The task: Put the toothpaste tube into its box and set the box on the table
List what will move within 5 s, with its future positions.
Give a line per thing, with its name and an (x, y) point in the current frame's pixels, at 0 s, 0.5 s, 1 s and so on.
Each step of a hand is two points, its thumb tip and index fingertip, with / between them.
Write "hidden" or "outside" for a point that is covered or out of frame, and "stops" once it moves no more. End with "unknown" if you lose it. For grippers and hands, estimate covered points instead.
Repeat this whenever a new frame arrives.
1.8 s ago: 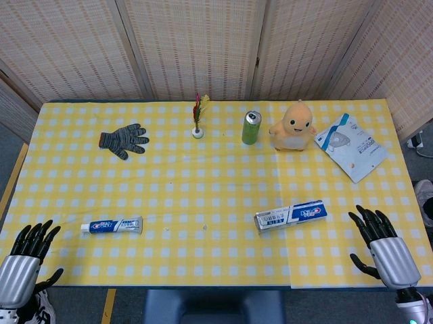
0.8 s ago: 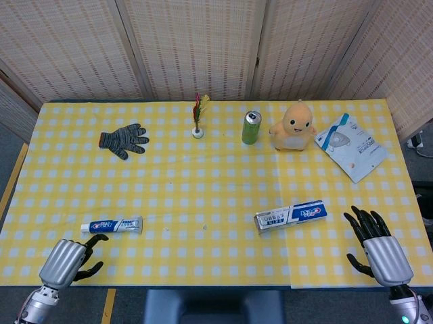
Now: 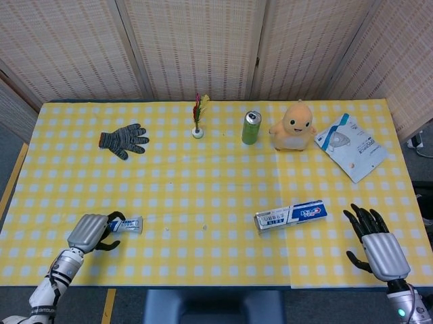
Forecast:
blue and white toothpaste tube: (112, 226) (112, 226) (112, 226) (112, 227) (114, 228) (127, 233) (134, 239) (138, 241) (136, 240) (133, 237) (135, 228)
blue and white toothpaste box: (290, 216) (290, 216) (290, 216) (290, 216) (290, 216) (290, 216) (290, 216) (290, 216) (290, 216) (287, 215) (278, 211)
left robot hand: (120, 242)/(124, 219) (127, 235)/(132, 215) (131, 232)/(136, 214) (130, 233)/(134, 217) (132, 232)/(134, 218) (136, 236)/(136, 219) (133, 243)/(133, 223) (130, 245)/(129, 224) (128, 244)/(127, 223) (126, 242)/(125, 221) (128, 233)/(126, 212)
right robot hand: (347, 252)/(344, 211) (349, 249)/(347, 208) (351, 248)/(349, 206) (351, 247)/(350, 206) (349, 249)/(346, 207) (338, 247)/(332, 207) (319, 238)/(309, 199) (304, 228)/(293, 193) (299, 225)/(292, 199) (295, 223)/(290, 203) (286, 220)/(283, 200)

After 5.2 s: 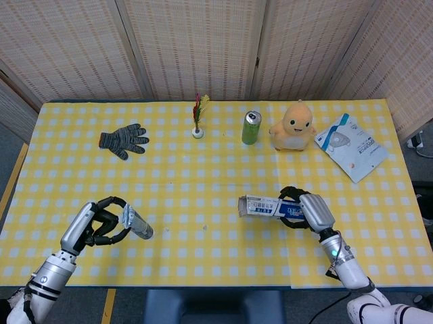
blue and white toothpaste tube: (137, 223) (135, 196) (144, 187) (159, 189) (167, 192) (167, 191) (171, 195) hidden hidden hidden hidden
blue and white toothpaste box: (273, 208) (253, 207) (227, 211) (204, 214) (194, 213) (191, 212) (190, 210) (193, 210) (196, 211) (213, 210) (238, 207)
left robot hand: (129, 228)/(127, 206) (127, 200)/(120, 177) (138, 192)/(131, 167) (153, 195)/(147, 170) (162, 197)/(155, 172) (160, 195)/(153, 169) (162, 199)/(154, 173) (170, 208)/(154, 155) (168, 209)/(149, 148) (139, 208)/(129, 164) (94, 218)/(88, 184)
right robot hand: (281, 218)/(279, 197) (260, 217)/(260, 196) (234, 221)/(234, 200) (213, 225)/(212, 203) (202, 225)/(202, 203) (199, 224)/(199, 201) (198, 222)/(199, 198) (199, 224)/(199, 200) (202, 224)/(202, 200) (220, 221)/(219, 198) (244, 217)/(243, 196)

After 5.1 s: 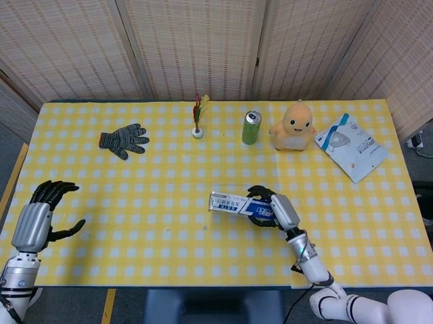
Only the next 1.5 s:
blue and white toothpaste box: (243, 206) (246, 213) stops
left robot hand: (85, 221)/(79, 188) (83, 223)/(77, 188) (74, 225)/(66, 188) (46, 254)/(38, 215)
right robot hand: (249, 216)/(248, 196) (248, 222)/(244, 193) (260, 219)/(257, 181) (344, 240)/(340, 201)

